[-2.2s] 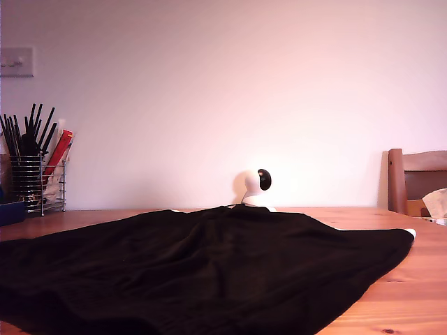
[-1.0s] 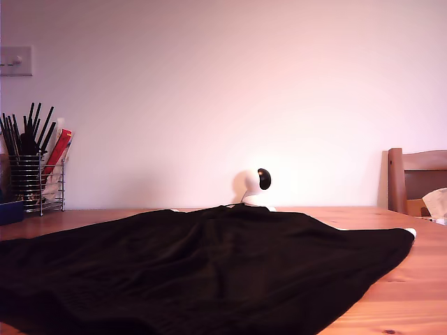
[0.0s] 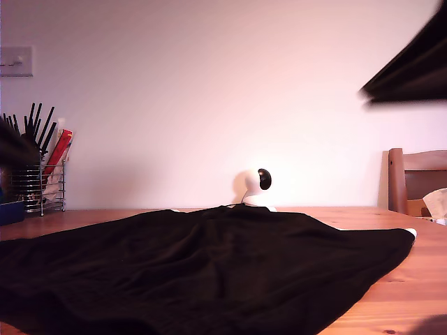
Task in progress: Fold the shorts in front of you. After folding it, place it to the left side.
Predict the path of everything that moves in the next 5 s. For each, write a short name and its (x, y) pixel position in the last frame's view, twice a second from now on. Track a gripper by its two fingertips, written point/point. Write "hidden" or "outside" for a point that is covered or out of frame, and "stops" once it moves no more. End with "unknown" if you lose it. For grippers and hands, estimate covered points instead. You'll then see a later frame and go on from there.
left gripper: (38, 152)/(32, 163) (61, 204)/(53, 216) (67, 216)/(58, 228) (67, 216)/(58, 228) (67, 216)/(58, 228) (66, 217)/(56, 229) (65, 218)/(55, 230) (64, 219)/(54, 231) outside outside outside
right gripper: (360, 91)/(366, 105) (325, 174)/(332, 187) (277, 237)/(289, 255) (225, 293)/(243, 320) (194, 300)/(228, 334) (179, 334)/(215, 334) (180, 334)/(206, 334) (183, 334)/(202, 334) (200, 334)/(214, 334) (216, 334)/(227, 334) (229, 334)/(237, 334)

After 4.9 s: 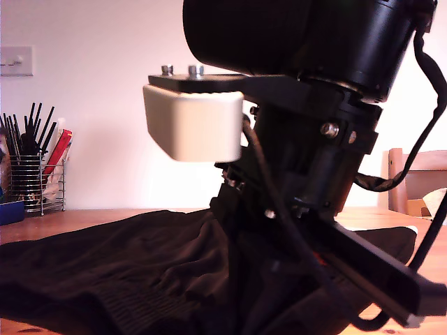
black shorts with white trim: (205, 271) (206, 271) (207, 271) (207, 270) (213, 274) (223, 281) (241, 244) (242, 215) (243, 200) (242, 199) (244, 208)
right gripper: (229, 334)/(237, 334) (229, 334)/(237, 334) (229, 334)/(237, 334) (230, 334)/(239, 334) (246, 318)/(257, 322) (275, 283)/(289, 295) (306, 192)/(323, 204) (344, 146)/(370, 162) (366, 126)/(394, 145) (346, 121)/(367, 137) (342, 130)/(359, 143)

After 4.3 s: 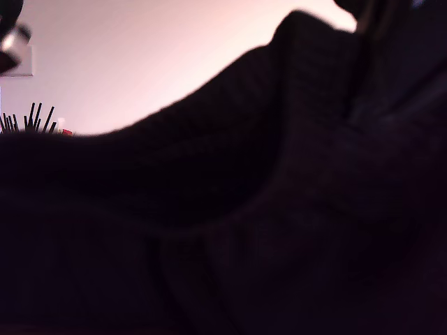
black shorts with white trim: (241, 195) (243, 204) (246, 213) (248, 221) (251, 230) (257, 234) (275, 232) (285, 237) (291, 244) (297, 250) (297, 250)
left gripper: outside outside outside outside (120, 166)/(113, 168) (140, 173)/(134, 175) (168, 163)/(162, 165) (184, 164)/(179, 166) (197, 169)/(194, 171) (211, 178)/(208, 181) (225, 205)/(221, 208)
right gripper: (347, 117)/(370, 134) (343, 126)/(363, 140) (339, 135)/(355, 147) (336, 144)/(347, 153) (332, 153)/(340, 159) (338, 157)/(345, 163) (357, 158)/(364, 162) (373, 181)/(379, 185) (386, 209)/(393, 213) (396, 232)/(403, 236) (395, 230)/(402, 234)

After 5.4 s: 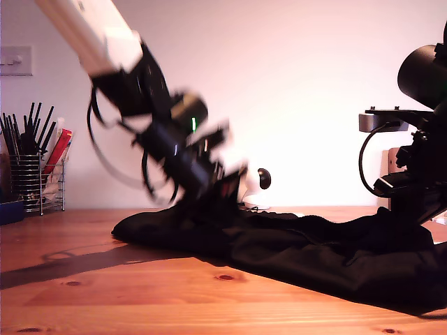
black shorts with white trim: (297, 250) (291, 257) (272, 267) (247, 274) (244, 273) (244, 271) (243, 270) (239, 271) (234, 272) stops
left gripper: (232, 230)/(228, 233) (214, 245)/(209, 247) (181, 255)/(175, 257) (146, 257)/(139, 259) (143, 258)/(136, 259) (144, 257)/(137, 259) (144, 257)/(137, 258) (140, 258)/(133, 259) (135, 260)/(128, 261) (136, 259)/(129, 260) (145, 264)/(138, 265)
right gripper: (395, 230)/(402, 234) (380, 240)/(387, 243) (359, 248)/(366, 252) (341, 247)/(349, 252) (345, 241)/(357, 247) (363, 239)/(385, 249) (381, 238)/(412, 251) (356, 221)/(385, 234) (320, 200)/(344, 211) (273, 174)/(283, 180) (237, 176)/(243, 180)

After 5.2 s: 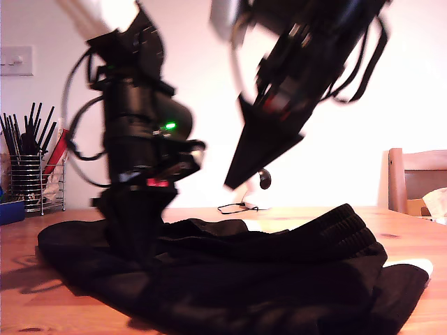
black shorts with white trim: (234, 272) (235, 272) (235, 272) (237, 271) (254, 269) (283, 267) (288, 267) (288, 267) (286, 268) (275, 271) (268, 272)
left gripper: (150, 267)/(143, 269) (149, 274)/(142, 275) (149, 276)/(142, 278) (147, 275)/(140, 277) (158, 273)/(151, 275) (176, 270)/(169, 271) (188, 242)/(182, 244) (200, 238)/(193, 239) (177, 255)/(170, 257) (155, 263)/(148, 264) (150, 264)/(143, 266)
right gripper: (226, 184)/(232, 188) (212, 235)/(219, 238) (210, 250)/(217, 253) (225, 240)/(232, 243) (252, 234)/(259, 237) (284, 233)/(290, 236) (288, 233)/(294, 236) (289, 233)/(295, 236) (292, 236)/(298, 239) (302, 243)/(310, 244) (315, 240)/(324, 241)

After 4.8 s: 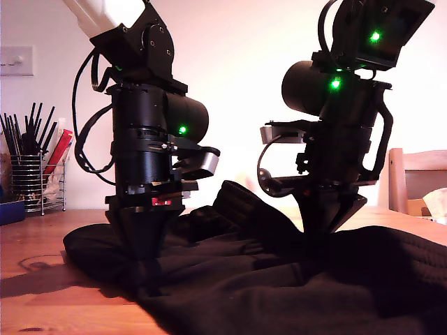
black shorts with white trim: (274, 272) (259, 273) (236, 273) (200, 271) stops
left gripper: (152, 267)/(145, 269) (147, 260)/(140, 261) (142, 251)/(136, 253) (144, 239)/(139, 241) (157, 226)/(152, 228) (153, 195)/(148, 197) (149, 163)/(145, 167) (117, 199)/(94, 215) (86, 235)/(43, 263) (80, 262)/(27, 298) (107, 272)/(54, 308)
right gripper: (311, 244)/(318, 246) (320, 234)/(333, 234) (322, 223)/(339, 223) (298, 211)/(316, 214) (286, 195)/(302, 200) (303, 173)/(319, 178) (320, 150)/(337, 157) (327, 161)/(345, 171) (334, 173)/(353, 185) (344, 188)/(365, 203) (355, 206)/(379, 222)

